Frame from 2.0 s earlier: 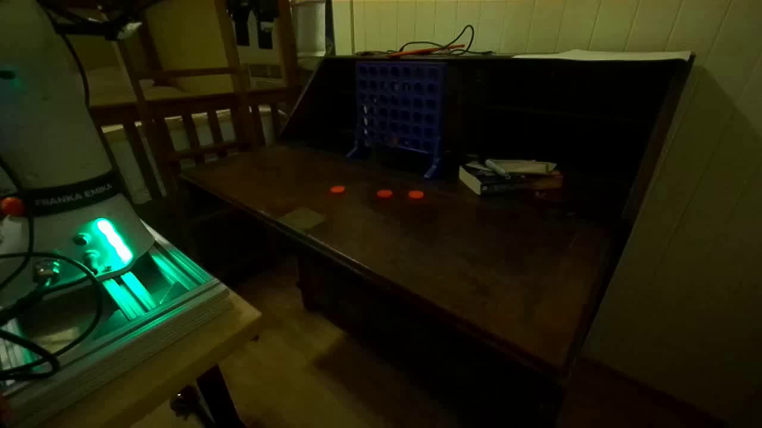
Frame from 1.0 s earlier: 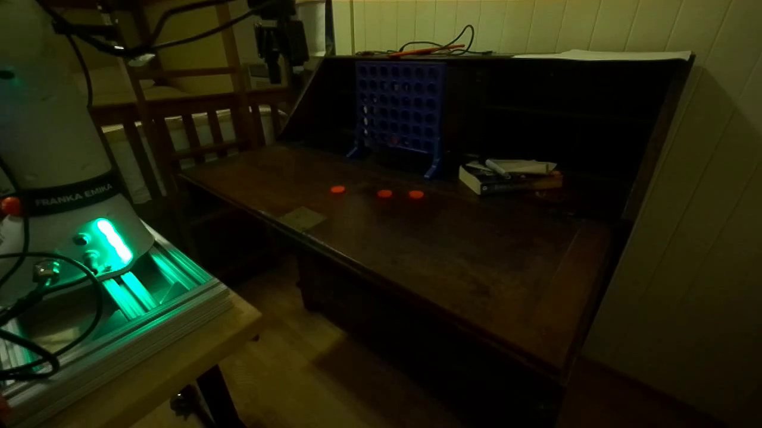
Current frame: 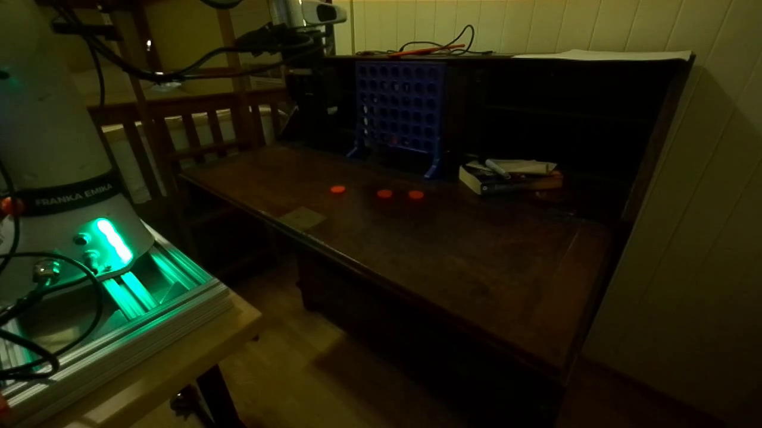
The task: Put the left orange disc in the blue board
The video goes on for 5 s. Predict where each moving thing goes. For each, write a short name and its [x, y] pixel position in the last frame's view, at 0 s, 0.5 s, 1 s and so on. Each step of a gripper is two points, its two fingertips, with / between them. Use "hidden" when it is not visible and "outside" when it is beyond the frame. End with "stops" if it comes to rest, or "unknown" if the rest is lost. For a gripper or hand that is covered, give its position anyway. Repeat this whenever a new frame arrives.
gripper: [333, 125]/[309, 122] [343, 146]/[319, 144] [348, 172]/[323, 168] [352, 188]/[327, 182] [354, 188]/[330, 183] [351, 189]/[334, 185] [352, 190]/[333, 187] stops

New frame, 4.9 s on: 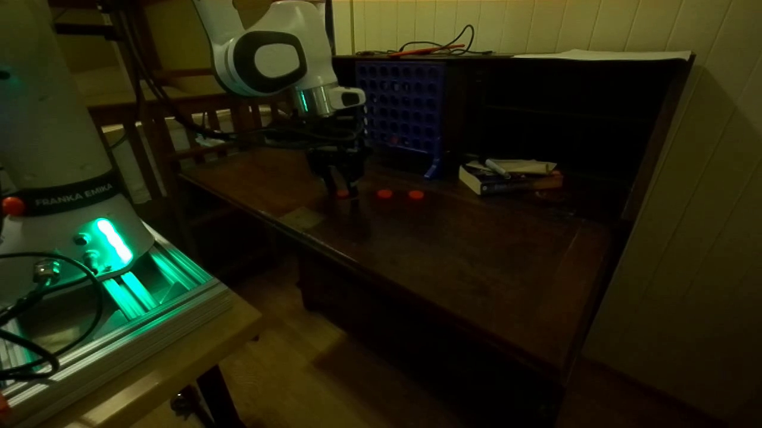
orange disc: [343, 193] [343, 193] [343, 193] [345, 190] [353, 178] [372, 132] [388, 87] [391, 73] [390, 63] [390, 58] [393, 54]
gripper: [354, 195]/[334, 192] [355, 193]/[334, 190] [354, 191]/[338, 190] [353, 189]/[342, 188] [363, 176]/[352, 176] [383, 131]/[372, 132] [396, 78]/[385, 80] [399, 57]/[388, 60] [395, 53]/[384, 56] stops

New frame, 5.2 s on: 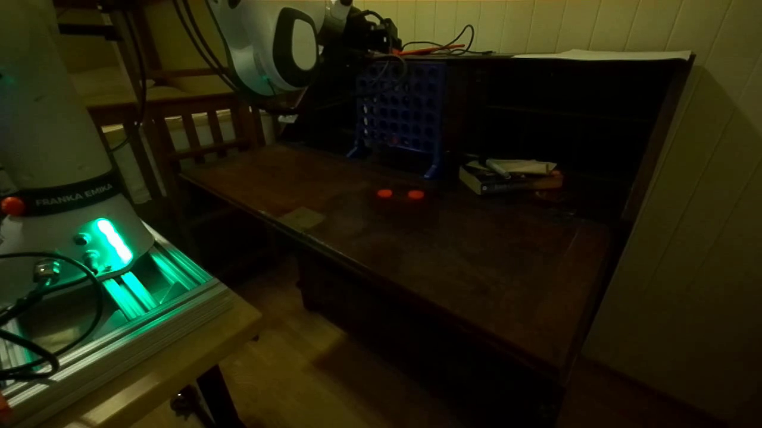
orange disc: [394, 52] [394, 51] [394, 51] [394, 53] [394, 54] [396, 57] [398, 61] [398, 63] [389, 119] [388, 127] [388, 127]
gripper: [398, 46]/[387, 49] [399, 43]/[388, 46] [399, 45]/[388, 48] [400, 47]/[389, 50] [400, 49]/[389, 52] [401, 50]/[390, 53] [403, 54]/[392, 57] [404, 53]/[391, 57] [409, 49]/[381, 57] [411, 31]/[382, 41] [409, 15]/[379, 26]

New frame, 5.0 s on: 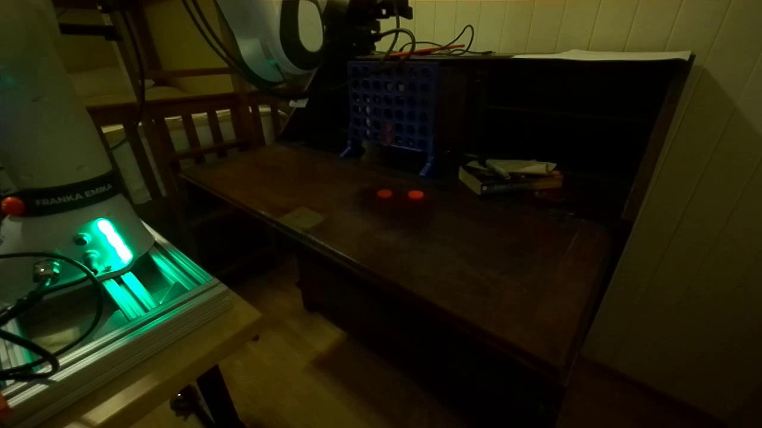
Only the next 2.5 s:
gripper: [409, 15]/[379, 26] [396, 41]/[365, 50] [378, 69]/[347, 77] [354, 115]/[322, 117] [347, 135]/[314, 136] [349, 129]/[313, 132]

